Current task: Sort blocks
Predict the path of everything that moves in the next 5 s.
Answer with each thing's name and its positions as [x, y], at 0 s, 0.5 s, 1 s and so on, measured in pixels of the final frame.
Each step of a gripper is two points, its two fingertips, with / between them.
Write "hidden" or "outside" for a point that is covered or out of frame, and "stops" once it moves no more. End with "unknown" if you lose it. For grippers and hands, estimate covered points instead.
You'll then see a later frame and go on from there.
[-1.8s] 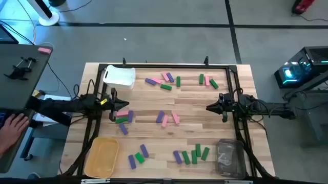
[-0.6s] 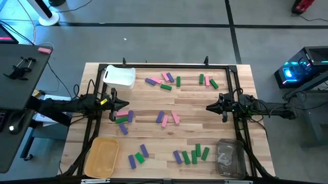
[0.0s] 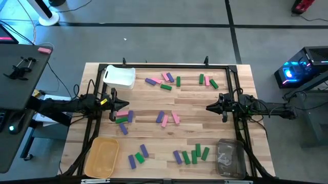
robot's left gripper: [129, 104]/[129, 104] [129, 104]/[129, 104] [123, 97]/[123, 97] [131, 84]/[131, 84] [150, 104]/[150, 104] [128, 111]/[131, 114] [126, 114]/[134, 117] [129, 116]/[137, 118] [128, 116]/[136, 117] [129, 117]/[138, 118] [133, 119]/[141, 120]
robot's right gripper: [206, 107]/[206, 107] [206, 107]/[206, 107] [206, 107]/[206, 107] [206, 107]/[206, 107] [208, 101]/[208, 101] [212, 89]/[212, 89] [204, 94]/[204, 94] stops

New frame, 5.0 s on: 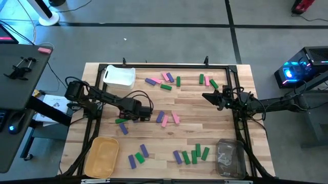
blue block: [135, 117] hidden hidden hidden hidden [104, 158] stops
robot's left gripper: [133, 119]/[141, 120] [138, 119]/[140, 120] [132, 132]/[133, 133] [97, 160]/[98, 161] [97, 157]/[102, 163] [142, 114]/[145, 119] [143, 99]/[144, 106] [138, 96]/[138, 104] stops
robot's right gripper: [202, 94]/[202, 94] [202, 94]/[202, 94] [202, 94]/[202, 94] [202, 94]/[202, 94] [202, 94]/[202, 94] [198, 108]/[197, 106] [178, 135]/[180, 130] [175, 158]/[180, 154] [175, 158]/[180, 154] [176, 155]/[181, 151] [174, 159]/[179, 155]

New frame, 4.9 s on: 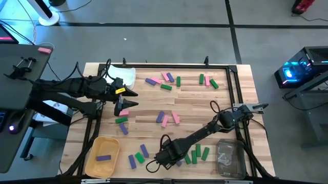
blue block: [176, 160] [171, 139] [166, 119] [161, 102] [158, 95] [155, 93] [153, 96] [151, 98] hidden hidden hidden
robot's left gripper: [138, 95]/[138, 103] [138, 95]/[139, 103] [148, 104]/[147, 113] [164, 109]/[164, 119] [160, 96]/[163, 106] [159, 89]/[163, 98] [161, 93]/[161, 94] [152, 101]/[153, 102] [119, 135]/[119, 136] [94, 159]/[94, 160] [100, 159]/[100, 163]
robot's right gripper: [174, 160]/[179, 156] [176, 157]/[177, 156] [168, 125]/[169, 125] [158, 102]/[158, 102] [162, 91]/[162, 91] [157, 89]/[157, 89] [156, 90]/[157, 89] [163, 82]/[173, 76] [192, 88]/[202, 81] [193, 98]/[202, 92] [191, 99]/[201, 93]

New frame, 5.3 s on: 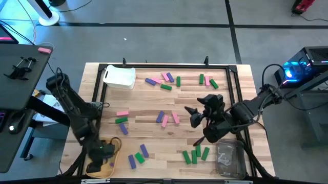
blue block: [144, 151] [144, 151] hidden hidden hidden hidden hidden [108, 160] stops
robot's left gripper: [102, 164]/[100, 171] [131, 151]/[127, 158] [149, 148]/[143, 153] [148, 148]/[143, 152] [149, 149]/[143, 153] [144, 141]/[143, 142] [114, 148]/[114, 150] [104, 149]/[102, 156] [122, 148]/[118, 156] [134, 158]/[126, 162] [133, 160]/[126, 163]
robot's right gripper: [188, 106]/[196, 99] [186, 111]/[194, 104] [186, 111]/[194, 104] [186, 111]/[194, 104] [186, 110]/[194, 103] [186, 110]/[194, 102] [186, 110]/[195, 102] [186, 111]/[194, 103] [186, 112]/[194, 104] [186, 114]/[193, 107] [186, 114]/[194, 107]

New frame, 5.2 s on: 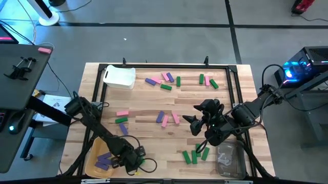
blue block: hidden hidden hidden [129, 142] hidden hidden hidden [111, 147] stops
robot's left gripper: [136, 160]/[128, 163] [138, 159]/[132, 162] [138, 150]/[137, 150] [118, 146]/[118, 147] [105, 148]/[104, 154] [124, 132]/[121, 141] [127, 124]/[121, 130] [125, 125]/[119, 130] [128, 125]/[122, 130] [133, 123]/[132, 125] [104, 143]/[103, 145]
robot's right gripper: [186, 115]/[194, 107] [186, 114]/[193, 107] [186, 114]/[194, 106] [187, 113]/[195, 105] [187, 111]/[195, 103] [186, 111]/[194, 103] [181, 110]/[190, 102] [179, 109]/[187, 102] [178, 110]/[187, 103] [179, 111]/[187, 103] [180, 114]/[188, 106]

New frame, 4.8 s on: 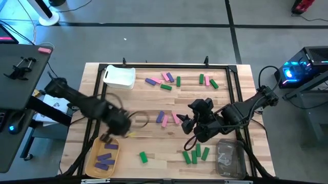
blue block: [160, 117] [160, 117] [160, 117] [157, 116] [152, 115] [149, 115] [149, 115] hidden [126, 131] [106, 151] [105, 151]
robot's left gripper: [119, 131]/[119, 133] [99, 154]/[98, 157] [121, 142]/[118, 150] [158, 108]/[161, 115] [158, 110]/[162, 116] [155, 111]/[158, 117] [145, 112]/[147, 118] [149, 113]/[149, 114] [122, 134]/[122, 135] [101, 153]/[102, 155] [124, 132]/[125, 140]
robot's right gripper: [180, 114]/[188, 106] [180, 114]/[188, 106] [177, 116]/[185, 108] [175, 114]/[183, 107] [175, 108]/[183, 102] [175, 111]/[183, 104] [176, 112]/[184, 104] [176, 110]/[184, 103] [175, 102]/[183, 94] [172, 100]/[179, 91] [172, 103]/[179, 95]

